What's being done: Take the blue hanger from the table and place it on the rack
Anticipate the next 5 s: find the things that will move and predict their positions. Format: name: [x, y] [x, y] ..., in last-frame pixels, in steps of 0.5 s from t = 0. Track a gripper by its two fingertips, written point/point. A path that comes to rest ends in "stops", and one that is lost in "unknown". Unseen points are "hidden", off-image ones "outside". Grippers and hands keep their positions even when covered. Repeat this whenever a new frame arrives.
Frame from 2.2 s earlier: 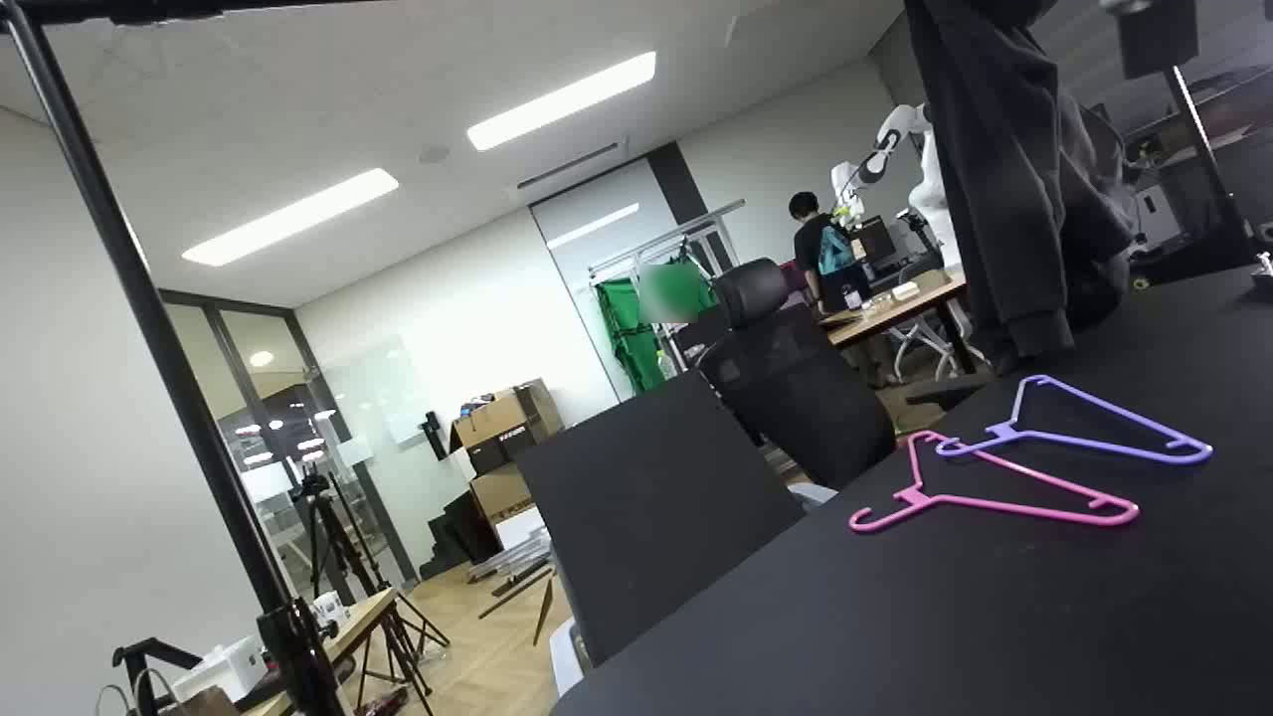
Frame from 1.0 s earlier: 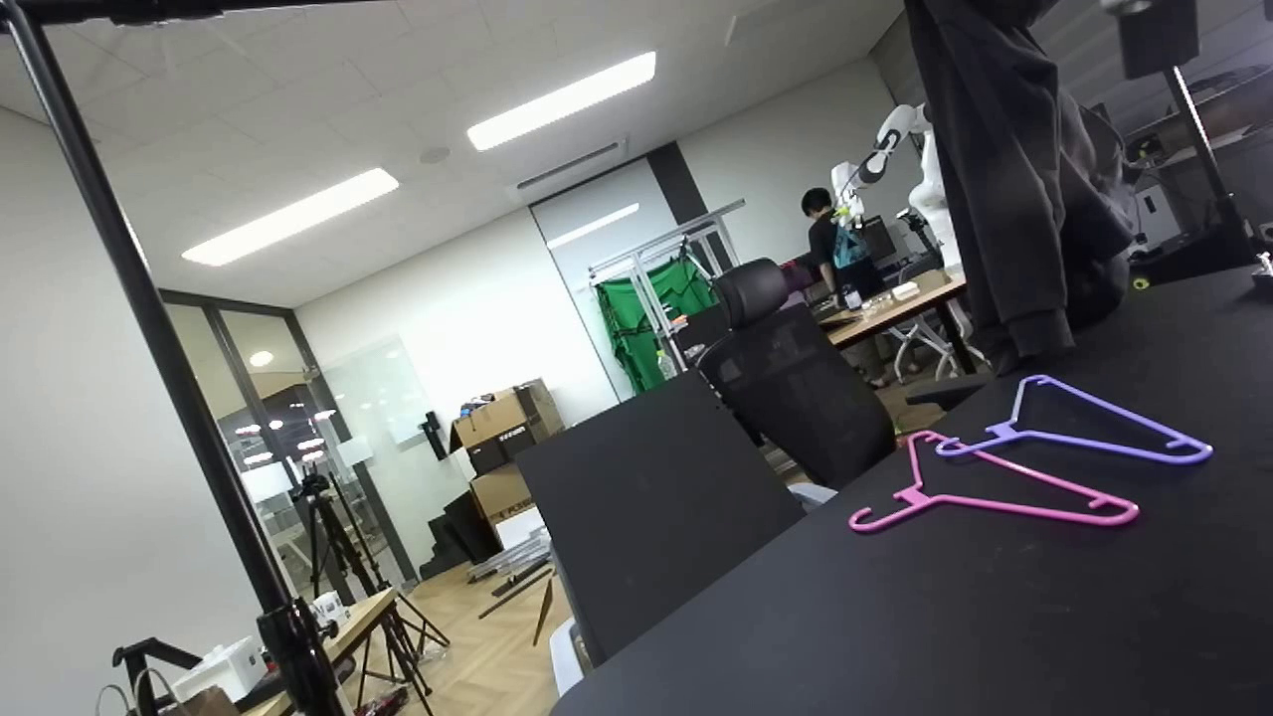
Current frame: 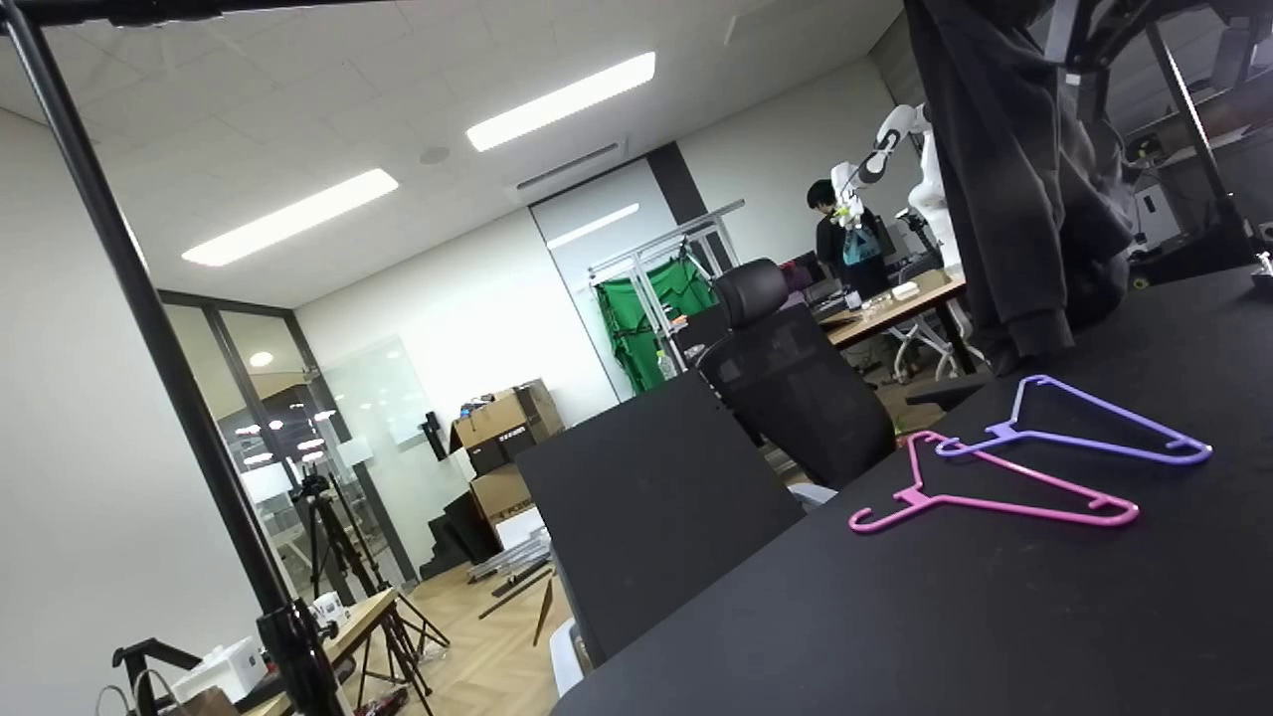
black robot gripper: [1090, 115]/[1243, 84] [1128, 179]/[1264, 148] [1130, 188]/[1267, 158] [1114, 215]/[1246, 183] [1096, 245]/[1221, 211] [1079, 296]/[1195, 265] [1061, 351]/[1168, 322] [1044, 402]/[1144, 376] [1043, 405]/[1141, 379] [1052, 431]/[1138, 404] [1074, 457]/[1133, 437]

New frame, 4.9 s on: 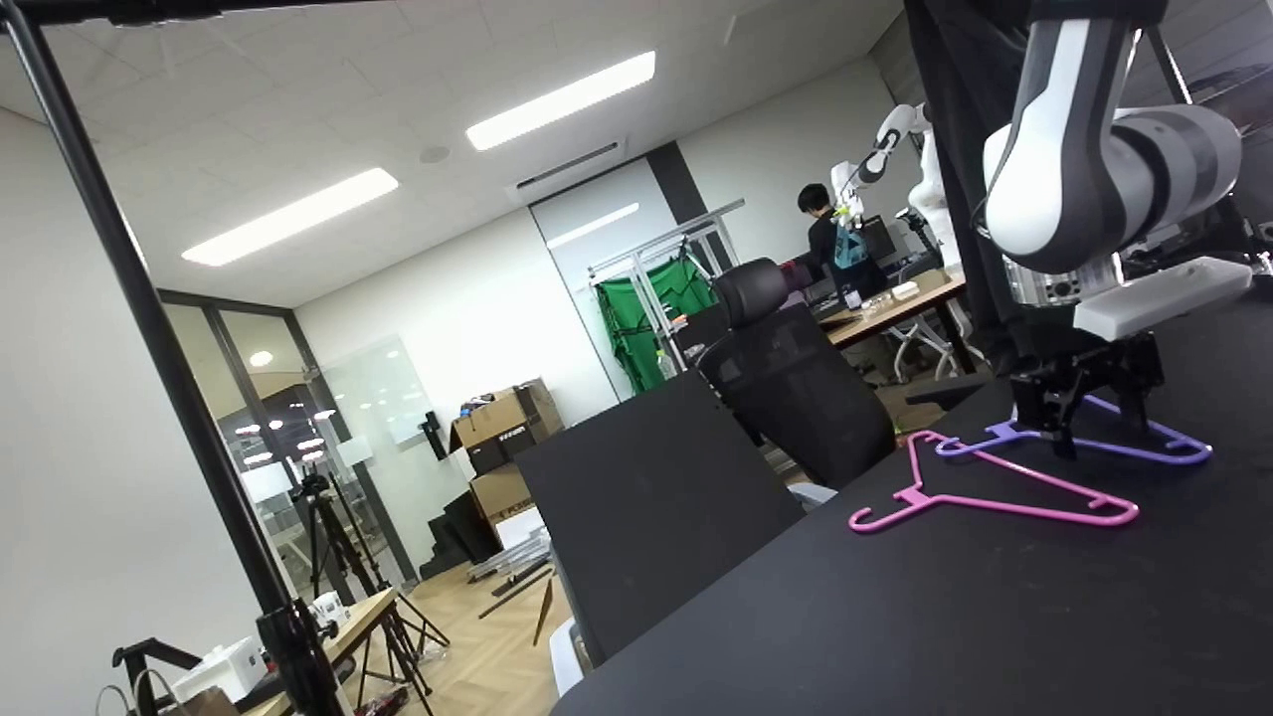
blue plastic hanger: [1078, 424] [1078, 424] [1082, 422] [1051, 399] [1030, 358] [1027, 311] [1034, 262] [1035, 215] [1007, 174] [974, 129] [952, 91]
black robot gripper: [1068, 457]/[1140, 434] [1089, 456]/[1115, 445] [1094, 450]/[1105, 444] [1065, 422]/[1075, 416] [1042, 377]/[1052, 371] [1038, 322]/[1048, 316] [1044, 263]/[1054, 255] [1044, 204]/[1055, 196] [1025, 145]/[1037, 139] [1010, 89]/[1022, 85] outside

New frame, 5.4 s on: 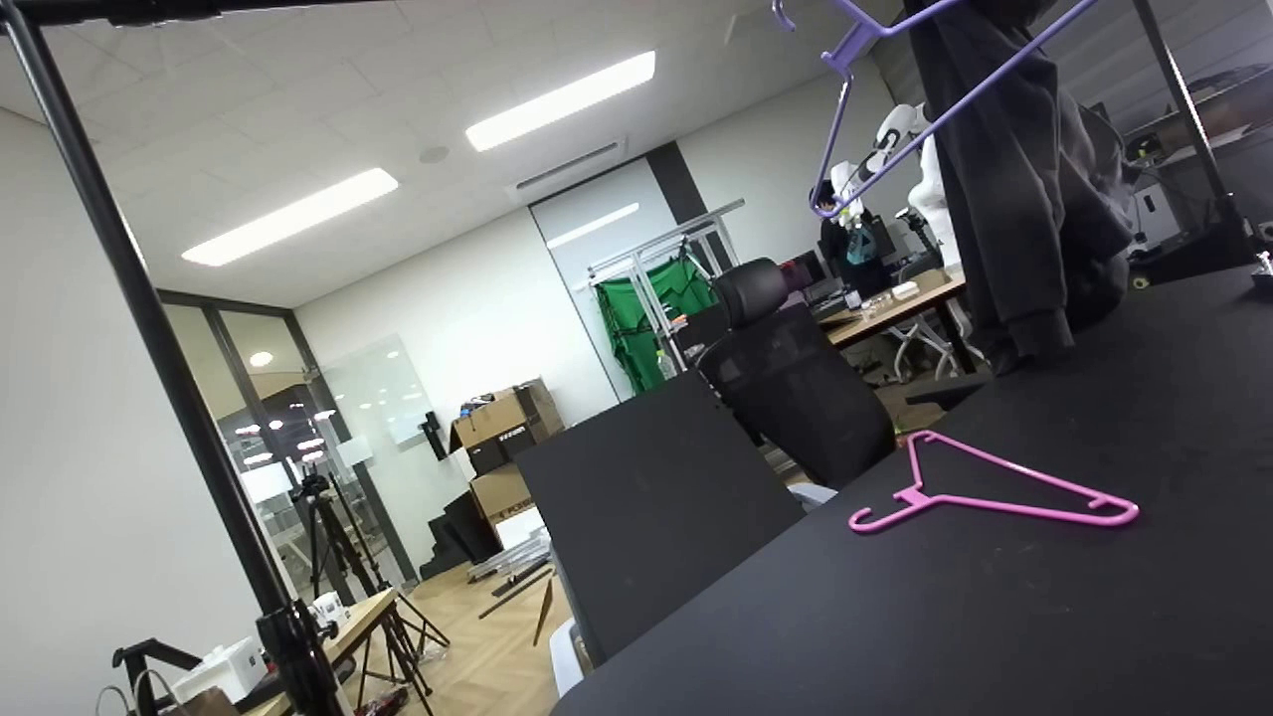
blue plastic hanger: [935, 60] [934, 59] [911, 50] [835, 26] [786, 16] [745, 10] [728, 9] [727, 16] [717, 22] [720, 40] [727, 57]

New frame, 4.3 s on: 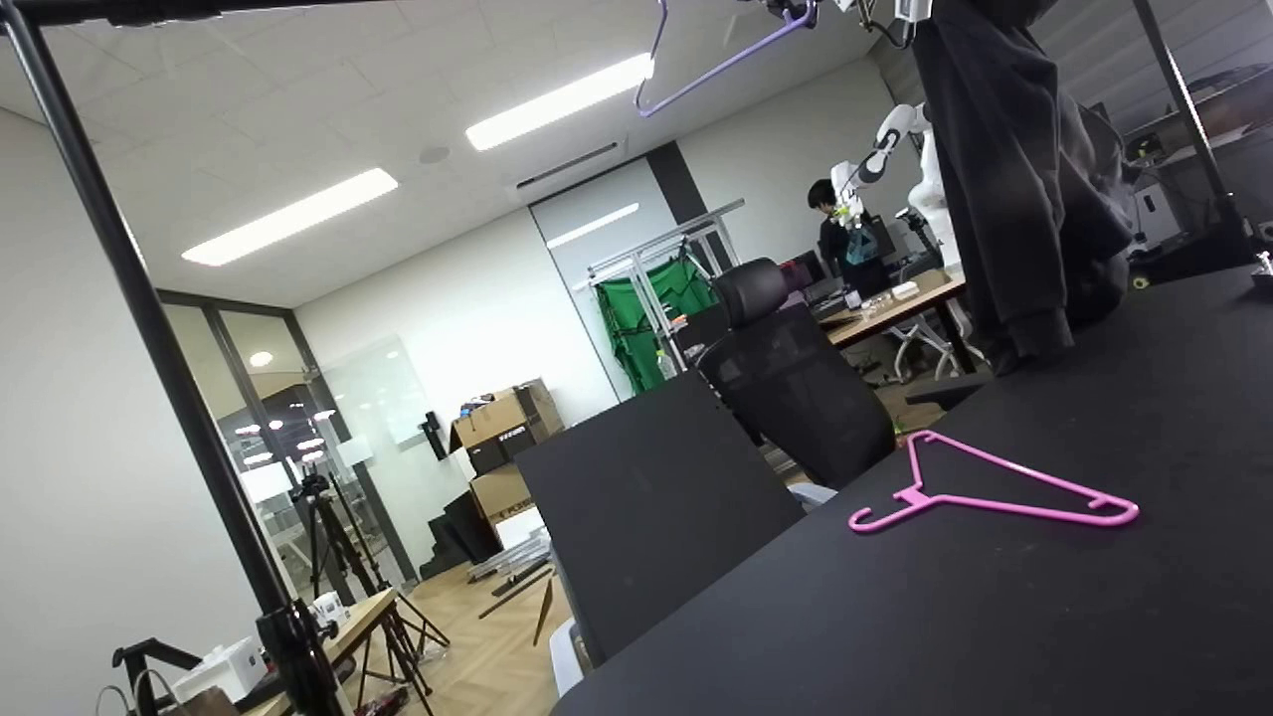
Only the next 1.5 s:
blue plastic hanger: [714, 26] [727, 56] stops
black robot gripper: [738, 0]/[744, 4] [744, 19]/[750, 32] outside outside

